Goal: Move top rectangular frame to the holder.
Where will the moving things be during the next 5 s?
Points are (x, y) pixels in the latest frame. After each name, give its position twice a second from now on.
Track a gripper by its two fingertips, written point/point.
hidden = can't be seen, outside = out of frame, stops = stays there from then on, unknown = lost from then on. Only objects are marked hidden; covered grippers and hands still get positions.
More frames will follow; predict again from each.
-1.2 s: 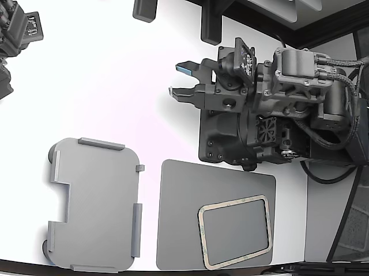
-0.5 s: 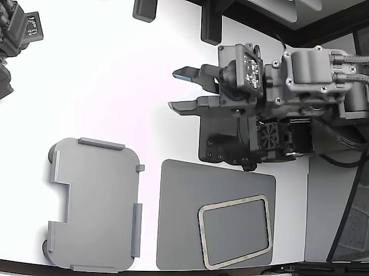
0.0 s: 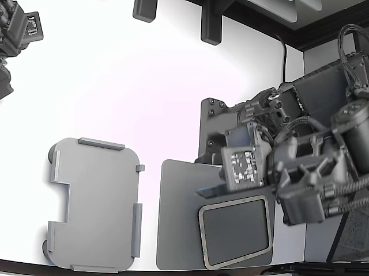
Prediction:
rectangular frame with beige tape: (236, 231) (236, 231) (236, 231) (236, 231) (237, 232) (239, 237) (202, 254) (131, 231) (102, 214) (99, 208) (98, 207)
right gripper: (197, 192)/(195, 162) (214, 206)/(211, 187) (224, 214)/(220, 201) (224, 210)/(220, 200) (224, 208)/(223, 204) (226, 212)/(225, 208) (205, 214)/(206, 210) (160, 197)/(157, 199) (137, 190)/(134, 193) (133, 187)/(131, 189) (132, 185)/(129, 187)

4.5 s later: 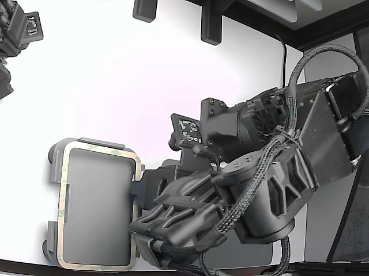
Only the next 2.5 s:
right gripper: (133, 187)/(131, 189) (132, 185)/(129, 187) (131, 183)/(128, 186) (131, 172)/(128, 173) (144, 134)/(139, 136) (172, 71)/(166, 93)

